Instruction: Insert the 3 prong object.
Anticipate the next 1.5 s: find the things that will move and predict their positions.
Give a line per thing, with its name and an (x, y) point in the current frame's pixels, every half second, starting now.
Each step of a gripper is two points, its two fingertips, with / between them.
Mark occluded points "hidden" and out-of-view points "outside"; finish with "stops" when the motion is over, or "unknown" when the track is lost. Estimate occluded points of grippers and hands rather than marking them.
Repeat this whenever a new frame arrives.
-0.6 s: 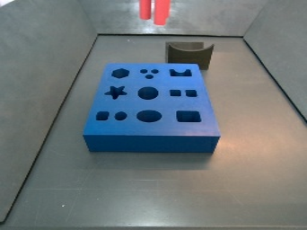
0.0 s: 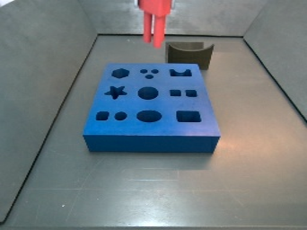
red three-prong peg: (155, 18) (154, 37) (152, 44) (150, 48)
robot gripper: (137, 6)/(172, 9) (139, 31)/(169, 36) (137, 39)/(166, 44) (134, 43)/(163, 48)

